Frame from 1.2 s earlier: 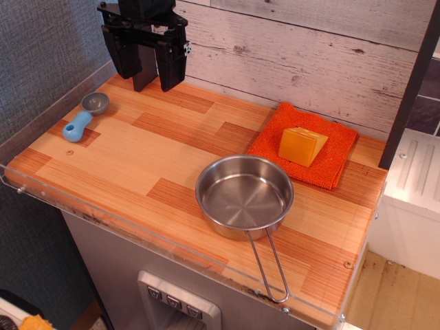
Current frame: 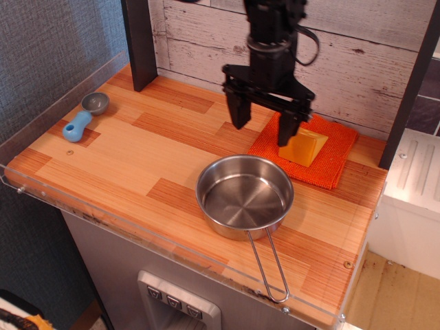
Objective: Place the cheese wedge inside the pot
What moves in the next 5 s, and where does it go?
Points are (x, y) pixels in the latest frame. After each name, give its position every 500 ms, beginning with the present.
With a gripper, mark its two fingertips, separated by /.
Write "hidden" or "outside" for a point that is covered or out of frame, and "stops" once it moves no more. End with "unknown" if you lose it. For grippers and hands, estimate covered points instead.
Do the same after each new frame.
yellow cheese wedge: (302, 146) (302, 146) (302, 146) (296, 145) (267, 142) (239, 139) (226, 150) (239, 182) (247, 202) stops
black robot gripper: (239, 127)/(283, 145) (249, 137)/(293, 154) (259, 147)/(303, 164) (261, 155)/(304, 171) (232, 154)/(272, 171) (202, 154)/(241, 170) (189, 165)/(225, 183) (175, 148)/(213, 167) (126, 91)/(165, 105) (96, 61)/(131, 73) (92, 74)/(124, 85)

